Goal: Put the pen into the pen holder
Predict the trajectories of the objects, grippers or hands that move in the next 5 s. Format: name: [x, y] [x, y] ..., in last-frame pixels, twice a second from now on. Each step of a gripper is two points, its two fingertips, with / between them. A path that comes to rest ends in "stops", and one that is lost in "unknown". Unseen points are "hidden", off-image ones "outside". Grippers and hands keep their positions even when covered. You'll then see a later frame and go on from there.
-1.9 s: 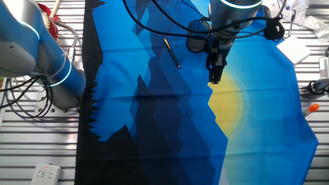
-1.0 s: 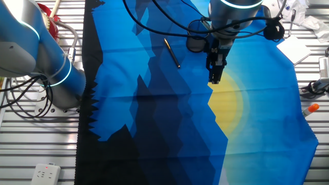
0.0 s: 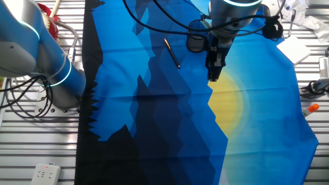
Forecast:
gripper: [209, 57]/[210, 80] [210, 65]/[208, 75] [208, 70]/[208, 70] [212, 68]/[212, 68] [231, 47]/[231, 47] stops

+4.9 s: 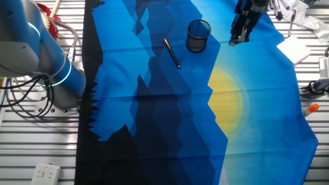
gripper: [230, 46]/[230, 46] [231, 46]/[231, 46] [230, 46]/[230, 46] [231, 46]/[231, 46] [227, 45]/[227, 45] [212, 49]/[212, 49] [200, 50]/[200, 50] [196, 49]/[196, 49] [195, 56]/[195, 56] [194, 58]/[194, 58] [192, 59]/[192, 59]

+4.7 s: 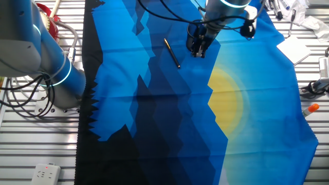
black pen with gold trim: [172, 53] [172, 53] [172, 53] [172, 53] [172, 53] [172, 53] [171, 53] [167, 56] [163, 60] [170, 51] [182, 39]
gripper: [193, 58]/[193, 58] [191, 59]/[191, 59] [188, 58]/[187, 64] [183, 59]/[181, 67] [180, 60]/[178, 68] [179, 63]/[178, 67] [178, 62]/[176, 69] [178, 63]/[177, 68] [179, 64]/[179, 66] [186, 52]/[186, 54] [203, 39]/[203, 41]

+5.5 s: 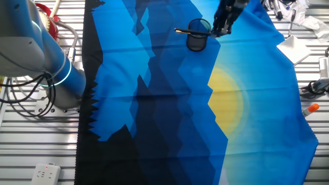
black pen with gold trim: [194, 33] [194, 27] [191, 23] [189, 28] [189, 28] [195, 34] [199, 35] [204, 35] stops
black mesh pen holder: [198, 35] [198, 35] [198, 35] [198, 35] [198, 37] [199, 38] [203, 39] [206, 40] stops
gripper: [213, 36]/[213, 38] [213, 33]/[212, 35] [208, 29]/[208, 30] [206, 34]/[205, 36] [204, 36]/[204, 38] [204, 37]/[203, 40] [209, 29]/[207, 41] [213, 18]/[211, 33] [217, 24]/[218, 34] [220, 34]/[220, 35] [220, 35]/[220, 35]

